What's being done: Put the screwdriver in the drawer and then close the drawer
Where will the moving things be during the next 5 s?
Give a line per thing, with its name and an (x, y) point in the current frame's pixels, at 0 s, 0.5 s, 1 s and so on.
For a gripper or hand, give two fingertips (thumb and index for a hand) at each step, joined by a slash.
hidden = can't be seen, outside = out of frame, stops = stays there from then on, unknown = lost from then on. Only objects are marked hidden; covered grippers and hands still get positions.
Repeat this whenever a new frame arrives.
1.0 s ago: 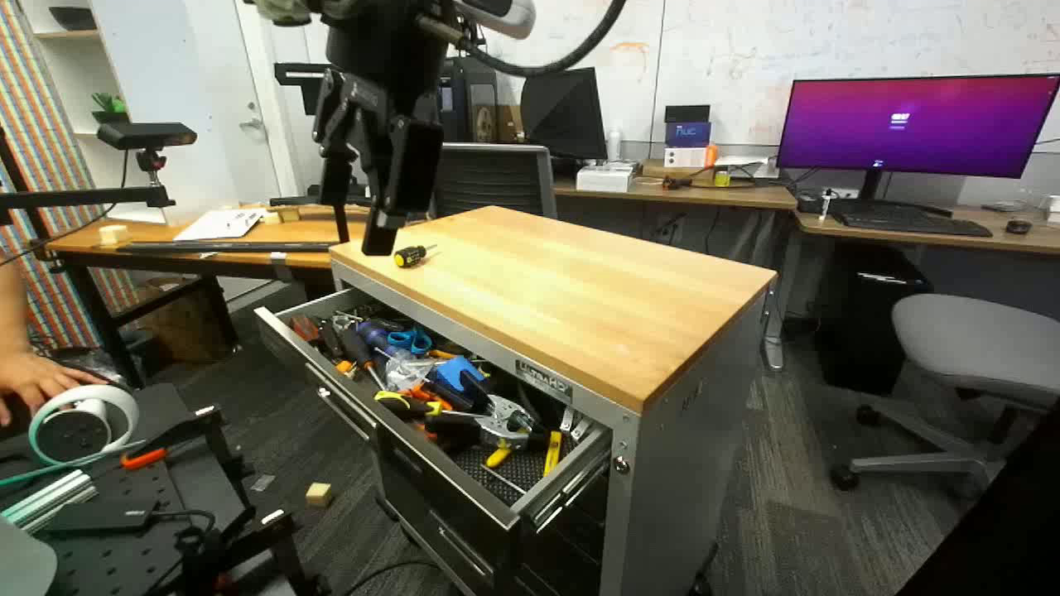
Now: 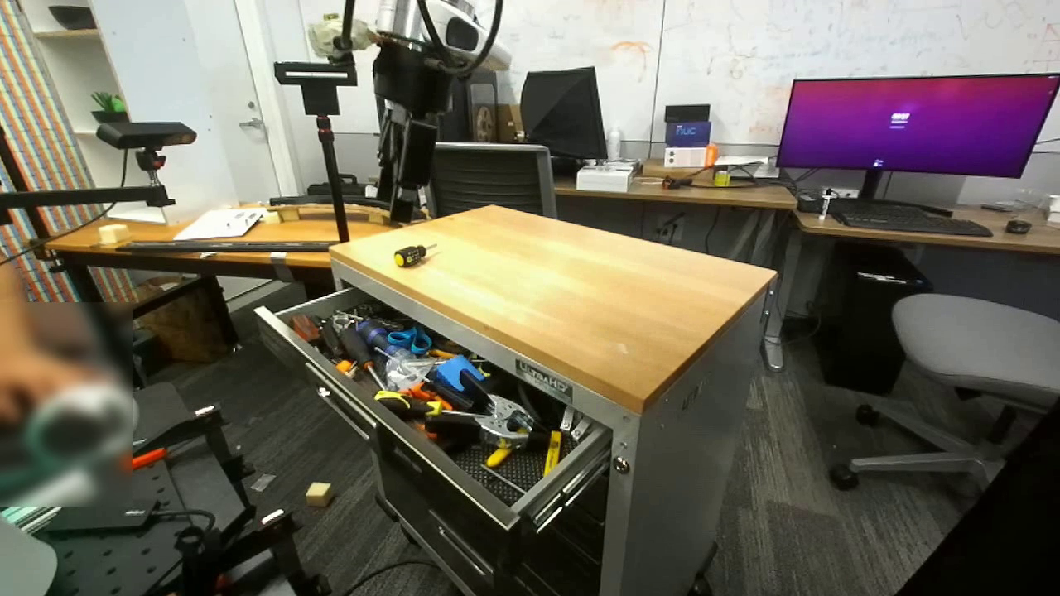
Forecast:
black and yellow stubby screwdriver: (414, 255) (414, 255) (414, 255) (414, 255) (415, 256) (408, 269) (366, 310) (353, 323) (351, 328) (374, 317) (377, 319)
gripper: (402, 224)/(387, 205) (389, 235)/(373, 230) (406, 256)/(381, 253) (417, 262)/(391, 257) (427, 260)/(417, 257) (429, 274)/(421, 272) (380, 326)/(377, 324) (359, 356)/(358, 353) (375, 344)/(373, 339) (400, 318)/(398, 313) (393, 325)/(392, 321)

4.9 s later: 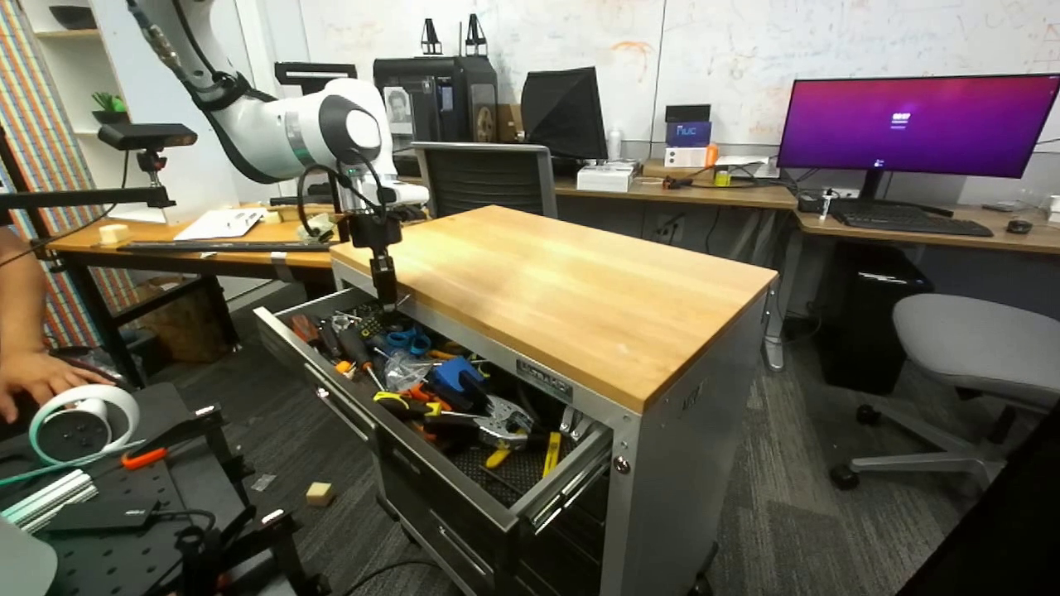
black tool cabinet drawer: (427, 406) (426, 407) (424, 407) (423, 408) (422, 409) (431, 403) (443, 395) (455, 387) (461, 385) (466, 384) (470, 382)
human hand: (113, 382)/(88, 397) (106, 383)/(82, 398) (101, 384)/(78, 399) (98, 383)/(76, 398) (95, 383)/(75, 398) (93, 383)/(73, 397) (91, 383)/(72, 396) (88, 384)/(70, 396) (79, 382)/(65, 398) (69, 380)/(59, 400) (58, 377)/(53, 402)
gripper: (394, 325)/(393, 322) (394, 313)/(390, 310) (383, 318)/(375, 319) (345, 353)/(326, 356) (332, 407)/(323, 406) (356, 414)/(356, 414) (372, 407)/(372, 406) (417, 385)/(416, 385) (431, 383)/(430, 382) (428, 378)/(428, 377) (437, 370)/(436, 369)

